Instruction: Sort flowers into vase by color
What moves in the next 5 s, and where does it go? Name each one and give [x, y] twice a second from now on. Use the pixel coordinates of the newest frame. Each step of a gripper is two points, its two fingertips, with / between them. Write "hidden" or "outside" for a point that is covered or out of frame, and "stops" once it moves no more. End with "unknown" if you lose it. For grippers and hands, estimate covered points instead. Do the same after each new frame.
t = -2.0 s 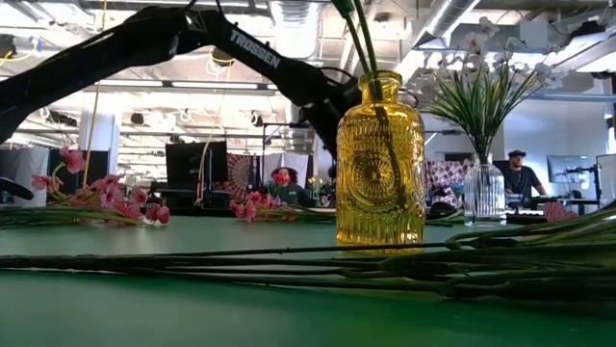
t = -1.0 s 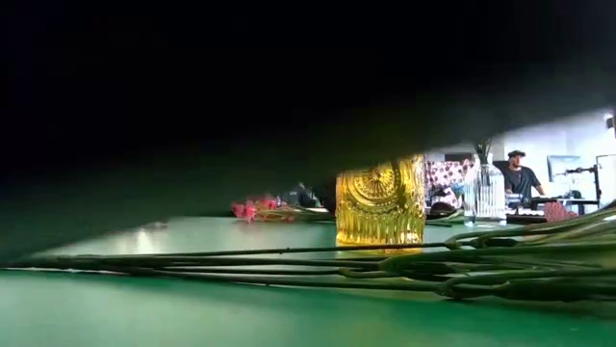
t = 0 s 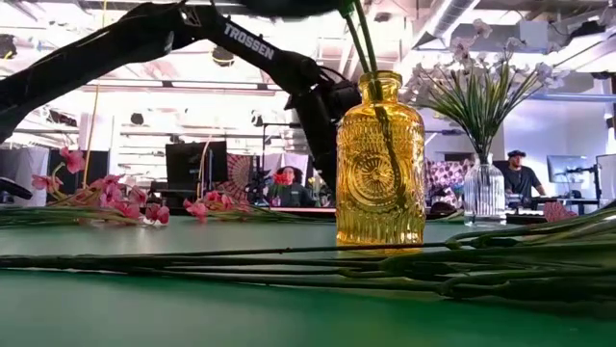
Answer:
robot's left gripper: [345, 197]/[346, 198] [353, 205]/[356, 206] [348, 216]/[348, 218] [353, 212]/[355, 214] [362, 209]/[364, 210] [377, 193]/[384, 191] [394, 206]/[403, 201] [383, 216]/[389, 214] [385, 221]/[391, 219] [386, 221]/[386, 221] [396, 199]/[396, 199]

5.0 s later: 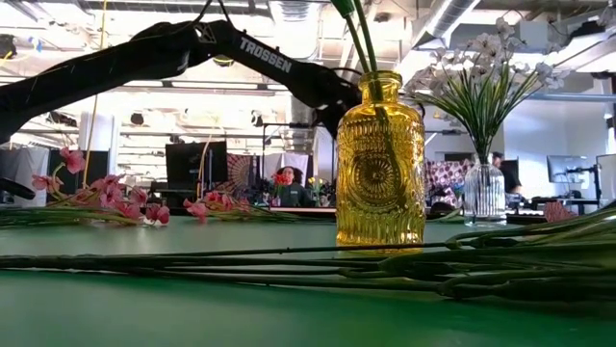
robot's left gripper: [396, 199]/[396, 199] [396, 200]/[403, 198] [383, 208]/[395, 206] [385, 210]/[396, 206] [386, 210]/[396, 204] [379, 147]/[388, 141] [361, 91]/[370, 84] [355, 98]/[364, 91] [363, 93]/[372, 86] [367, 90]/[375, 84] [361, 95]/[368, 89]
robot's right gripper: outside outside outside outside outside outside outside [429, 80]/[446, 90] [432, 137]/[451, 143] [443, 172]/[465, 173] [447, 188]/[463, 186]

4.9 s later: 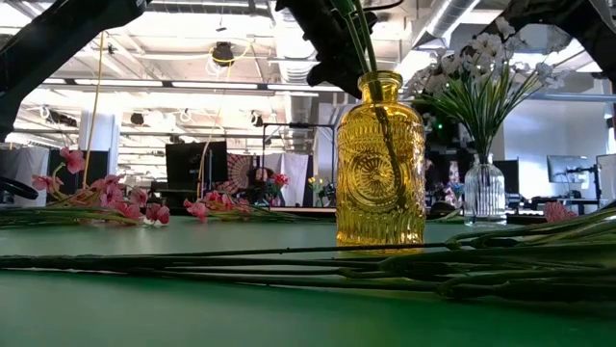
pink flower with long green stem: [409, 216] [409, 216] [409, 216] [409, 216] [410, 215] [413, 210] [409, 184] [399, 142] [390, 100] [381, 60] [369, 24]
robot's left gripper: [361, 95]/[368, 89] [363, 94]/[370, 87] [363, 94]/[370, 87] [363, 94]/[370, 87] [362, 94]/[369, 88] [362, 94]/[369, 88] [357, 97]/[364, 91] [344, 70]/[351, 64] [306, 27]/[312, 18] outside outside
robot's right gripper: [446, 185]/[464, 183] [440, 196]/[449, 194] [436, 205]/[433, 203] [439, 218]/[432, 214] [444, 230]/[437, 227] [428, 218]/[427, 218] [407, 177]/[407, 176] [387, 122]/[387, 122] [377, 71]/[377, 70] [366, 36]/[366, 36] outside

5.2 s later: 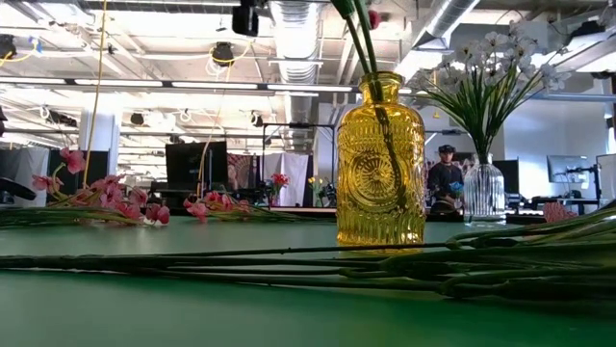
pink flower with long green stem: [365, 12] [363, 9] [358, 9] [354, 9] [351, 6] hidden hidden hidden hidden hidden hidden

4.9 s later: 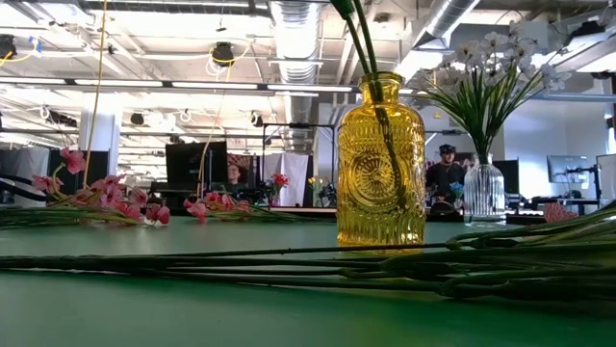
pink flower with long green stem: hidden hidden hidden hidden hidden [388, 2] [389, 3] [382, 6] [373, 8] [368, 10] [381, 11]

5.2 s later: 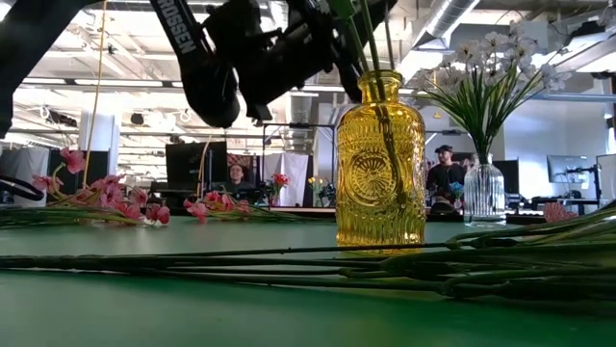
pink flower with long green stem: [386, 12] [391, 8] [384, 12] [387, 21] [391, 31] [394, 40] [398, 47] [402, 54] stops
robot's left gripper: outside outside outside outside outside [407, 3]/[407, 3] [417, 33]/[413, 26] [414, 42]/[396, 18] [409, 57]/[395, 37] [418, 73]/[412, 58] [415, 95]/[414, 81]

